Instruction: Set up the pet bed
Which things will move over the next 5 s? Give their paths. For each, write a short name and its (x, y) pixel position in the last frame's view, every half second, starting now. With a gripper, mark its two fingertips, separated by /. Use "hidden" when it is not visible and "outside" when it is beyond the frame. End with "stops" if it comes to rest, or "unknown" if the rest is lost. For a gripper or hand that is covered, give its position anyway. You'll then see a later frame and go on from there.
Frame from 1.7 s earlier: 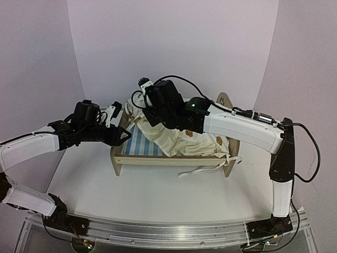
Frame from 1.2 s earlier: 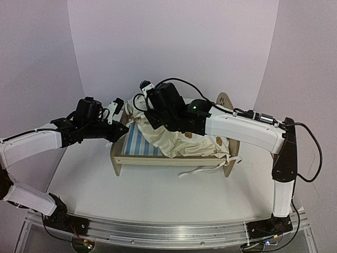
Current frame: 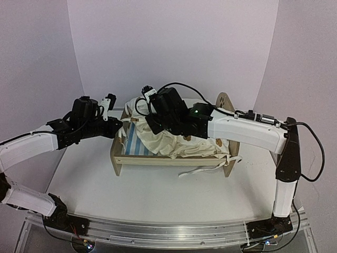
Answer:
robot's left gripper: (121, 124)/(122, 124) (116, 128)/(117, 129) (114, 133)/(117, 133) (117, 142)/(125, 144) (122, 142)/(128, 144) (125, 144)/(127, 145) (124, 140)/(124, 140) (118, 142)/(118, 142) (114, 158)/(115, 157) (119, 162)/(120, 161) (116, 162)/(122, 160)
robot's right gripper: (156, 113)/(156, 113) (150, 120)/(150, 120) (149, 122)/(150, 121) (150, 119)/(150, 119) (150, 119)/(150, 119) (150, 119)/(150, 119) (150, 119)/(150, 119) (146, 122)/(146, 122) (142, 133)/(142, 133) (140, 133)/(140, 133) (139, 134)/(139, 134)

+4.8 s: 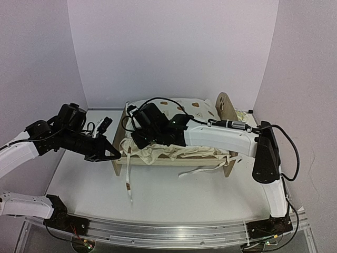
robot's left gripper: (119, 156)/(120, 156) (108, 159)/(119, 157) (109, 152)/(117, 151) (113, 152)/(116, 152) (113, 152)/(115, 151) (112, 153)/(114, 153) (111, 153)/(113, 153) (112, 149)/(115, 149) (115, 147)/(117, 147) (117, 149)/(120, 149) (117, 149)/(120, 149)
robot's right gripper: (139, 133)/(140, 133) (138, 135)/(141, 134) (134, 142)/(144, 136) (132, 163)/(146, 150) (140, 198)/(149, 184) (123, 188)/(132, 175) (117, 176)/(128, 164) (114, 172)/(127, 160) (114, 165)/(128, 154) (119, 169)/(127, 162) (124, 170)/(127, 168)

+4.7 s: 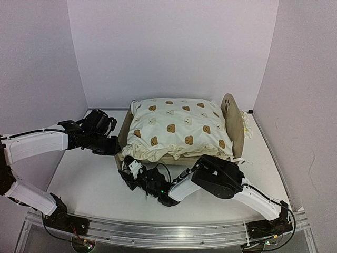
robot's left gripper: (117, 149)/(120, 149) (117, 149)/(120, 149) (118, 150)/(120, 150) (117, 150)/(120, 150) (110, 142)/(124, 141) (106, 167)/(118, 165) (119, 181)/(126, 180) (126, 178)/(132, 178) (128, 182)/(132, 182) stops
robot's right gripper: (120, 170)/(127, 164) (125, 171)/(127, 170) (125, 171)/(125, 171) (125, 170)/(125, 170) (123, 168)/(123, 168) (131, 172)/(131, 172) (133, 170)/(133, 170) (133, 168)/(133, 168) (130, 166)/(130, 166) stops

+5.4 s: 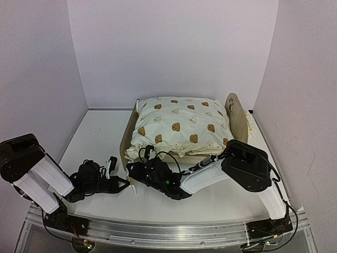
robot's left gripper: (129, 183)/(129, 183) (124, 179)/(124, 179) (124, 188)/(124, 188) (125, 185)/(125, 185) (131, 181)/(131, 181) (135, 176)/(135, 176) (135, 176)/(135, 176) (135, 176)/(135, 176) (135, 175)/(135, 175) (133, 174)/(136, 174) (118, 168)/(125, 167)
robot's right gripper: (129, 165)/(129, 165) (125, 167)/(132, 169) (129, 184)/(139, 183) (132, 188)/(139, 185) (143, 193)/(150, 189) (136, 190)/(144, 182) (132, 182)/(139, 175) (133, 180)/(141, 175) (134, 179)/(138, 175) (136, 177)/(136, 177) (137, 177)/(137, 177)

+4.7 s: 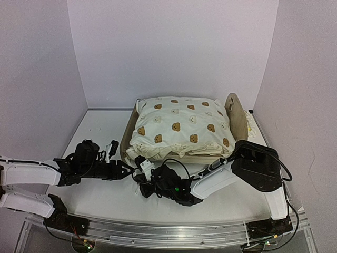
robot's left gripper: (127, 172)/(134, 170) (119, 167)/(126, 166) (124, 165)/(130, 164) (127, 164)/(131, 163) (128, 164)/(131, 163) (131, 161)/(131, 161) (129, 159)/(129, 159) (127, 161)/(127, 161) (127, 161)/(127, 161) (128, 162)/(128, 162) (125, 164)/(126, 164)
robot's right gripper: (137, 177)/(137, 177) (136, 177)/(137, 177) (135, 179)/(136, 179) (135, 179)/(135, 179) (136, 181)/(136, 180) (136, 180)/(136, 180) (139, 175)/(139, 175) (134, 164)/(134, 164) (136, 159)/(136, 159) (130, 164)/(130, 163) (127, 158)/(128, 158)

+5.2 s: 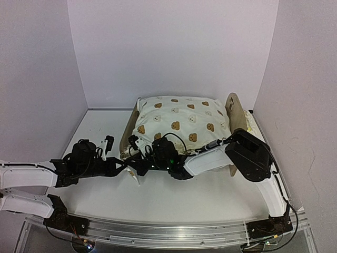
robot's left gripper: (125, 165)/(126, 165) (117, 164)/(124, 163) (105, 157)/(115, 155) (101, 150)/(111, 148) (107, 154)/(115, 151) (113, 155)/(121, 153) (115, 156)/(121, 154) (117, 158)/(122, 155) (111, 153)/(119, 150) (109, 155)/(116, 152) (111, 156)/(117, 153)
robot's right gripper: (127, 161)/(127, 161) (122, 163)/(122, 163) (119, 161)/(119, 161) (126, 163)/(126, 163) (129, 159)/(129, 159) (129, 156)/(129, 156) (127, 156)/(127, 156) (126, 156)/(126, 156) (121, 158)/(121, 158) stops

